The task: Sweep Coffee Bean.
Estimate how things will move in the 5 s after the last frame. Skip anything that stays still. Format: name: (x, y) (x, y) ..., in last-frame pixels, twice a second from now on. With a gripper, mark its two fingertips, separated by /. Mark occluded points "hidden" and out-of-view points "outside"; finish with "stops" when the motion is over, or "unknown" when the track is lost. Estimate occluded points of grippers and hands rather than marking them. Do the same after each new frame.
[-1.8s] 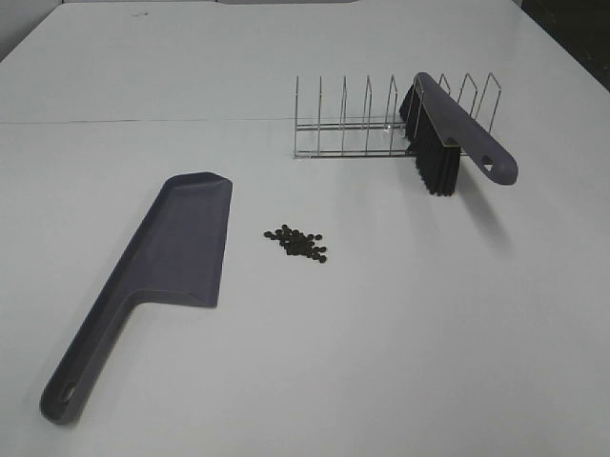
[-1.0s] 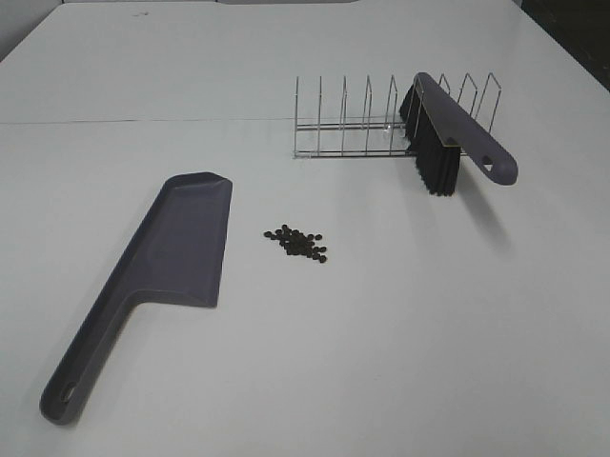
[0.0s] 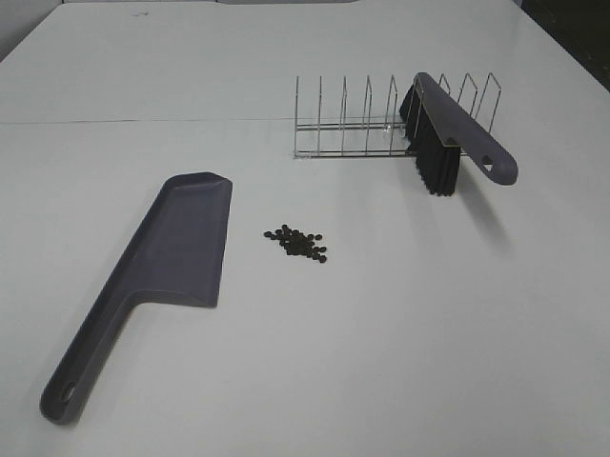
left gripper: outside outside outside outside outside outside (0, 293)/(53, 307) (24, 301)/(95, 316) (57, 310)/(141, 326) (86, 308)/(120, 318) (87, 306)/(122, 316)

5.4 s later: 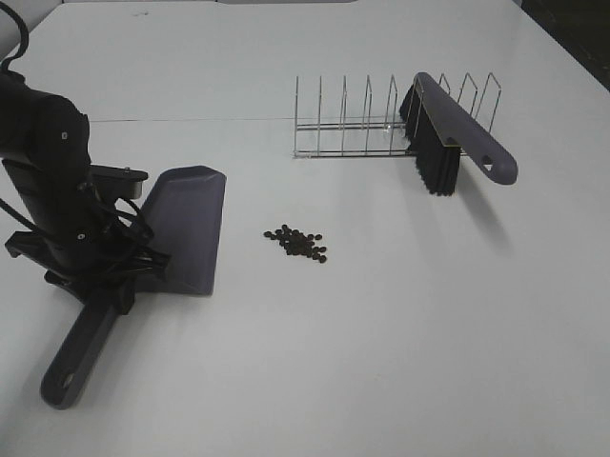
gray dustpan: (149, 266) (149, 266) (149, 266) (151, 266) (153, 267) (155, 270) (155, 271) (156, 271) (157, 270) (167, 268) (176, 265)
gray brush with black bristles: (450, 136) (450, 136) (450, 136) (450, 136) (450, 136) (450, 136) (450, 135) (455, 121) (469, 82) (510, 79) (551, 77)
left gripper: (89, 305)/(124, 314) (89, 305)/(124, 314) (89, 305)/(125, 314) (90, 305)/(127, 314) (92, 306)/(128, 316) (94, 310)/(129, 320) (96, 313)/(131, 322) (97, 313)/(132, 322) (99, 312)/(134, 321) (108, 306)/(142, 316) (116, 300)/(150, 312)
right gripper: outside outside outside (522, 124)/(608, 133) (452, 110)/(537, 119) (420, 126)/(483, 132) (426, 142)/(477, 142) (441, 133)/(473, 129) (452, 96)/(486, 92) (498, 106)/(533, 101) (545, 115)/(579, 109)

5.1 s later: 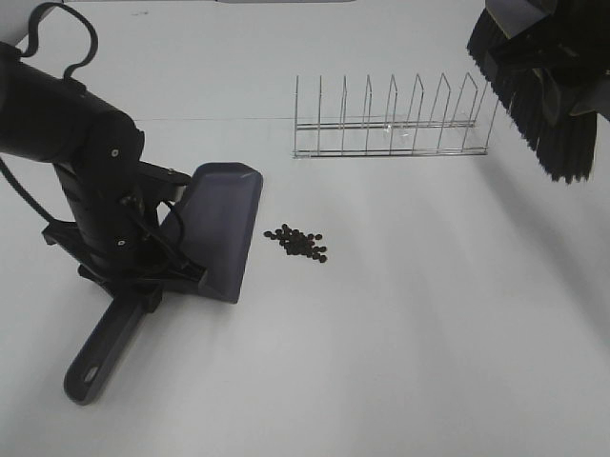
gray brush with black bristles: (557, 76) (512, 137) (468, 198) (423, 254) (359, 232) (296, 209) (266, 183) (339, 179) (439, 211) (476, 211) (466, 185)
pile of dark coffee beans: (297, 244) (297, 244) (297, 244) (295, 243) (263, 240) (231, 236) (207, 234) stops
left gripper: (117, 299)/(151, 311) (121, 295)/(154, 309) (126, 292)/(158, 306) stops
right gripper: (551, 116)/(585, 110) (501, 170)/(535, 163) (451, 223)/(484, 216) (401, 271)/(434, 263) (341, 242)/(375, 237) (282, 213)/(317, 212) (252, 185)/(288, 184) (320, 190)/(357, 184) (418, 221)/(454, 213) (457, 220)/(491, 213) (449, 197)/(482, 191)

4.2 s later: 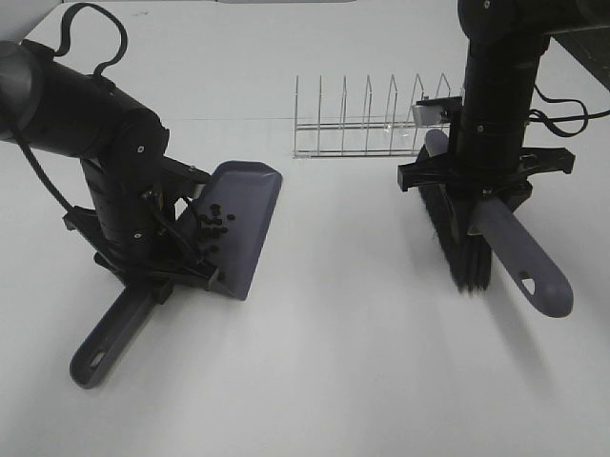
gray dustpan: (188, 259) (187, 260) (187, 261) (187, 262) (188, 263) (188, 264) (189, 265) (191, 266) (205, 260) (211, 255) (212, 250)
gray brush with black bristles: (482, 227) (472, 201) (462, 174) (453, 153) (447, 140) (442, 120) (444, 129) stops
pile of dark coffee beans: (207, 236) (207, 237) (207, 238) (207, 239) (207, 240) (207, 241) (207, 242) (208, 243) (218, 238) (220, 235) (219, 233)
left gripper: (130, 288)/(161, 304) (129, 290)/(161, 305) (129, 291)/(160, 306) (129, 292)/(160, 307) (129, 294)/(161, 308) (130, 295)/(162, 309) (130, 297)/(163, 311) (132, 301)/(166, 315) (150, 296)/(184, 308) (148, 283)/(189, 294) (138, 267)/(187, 278)
right gripper: (461, 234)/(497, 227) (453, 211)/(488, 204) (446, 188)/(479, 182) (438, 168)/(471, 164) (431, 153)/(464, 152) (428, 135)/(461, 135) (433, 143)/(464, 140) (422, 139)/(480, 143) (425, 98)/(485, 103) (445, 90)/(510, 97) (471, 96)/(543, 106)

